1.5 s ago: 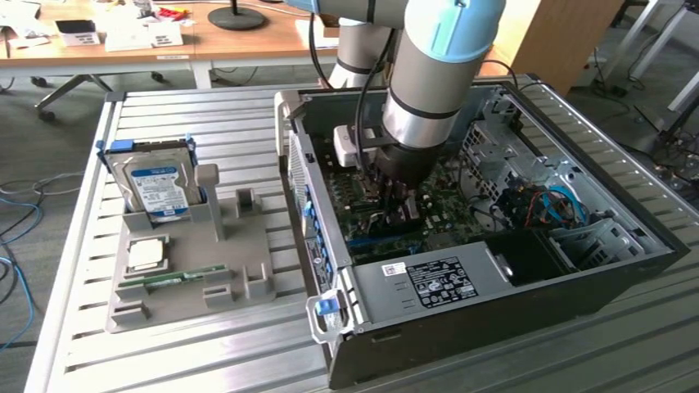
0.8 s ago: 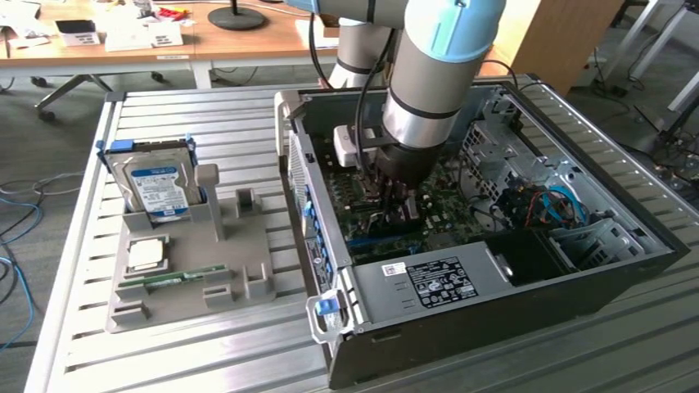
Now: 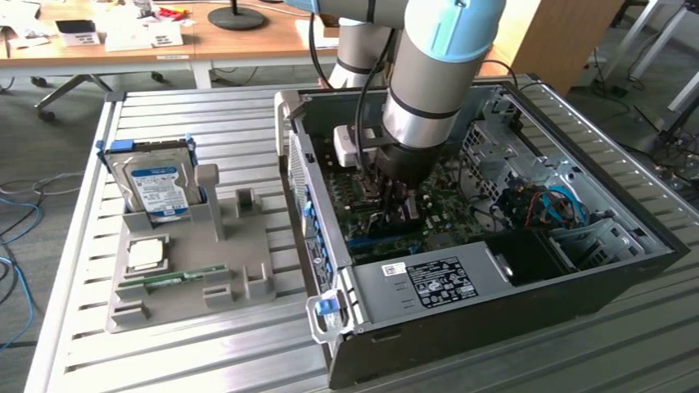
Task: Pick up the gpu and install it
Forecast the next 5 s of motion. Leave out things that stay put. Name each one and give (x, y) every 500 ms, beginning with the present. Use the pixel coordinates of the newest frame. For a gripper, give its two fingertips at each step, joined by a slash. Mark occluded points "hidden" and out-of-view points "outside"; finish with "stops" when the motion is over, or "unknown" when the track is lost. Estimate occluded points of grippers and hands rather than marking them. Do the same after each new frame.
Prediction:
gripper: (383, 215)/(386, 225) (383, 215)/(386, 225) (382, 217)/(385, 227) (381, 217)/(384, 227) (381, 217)/(384, 227) (380, 217)/(384, 227) (379, 210)/(386, 233) (378, 205)/(388, 237) stops

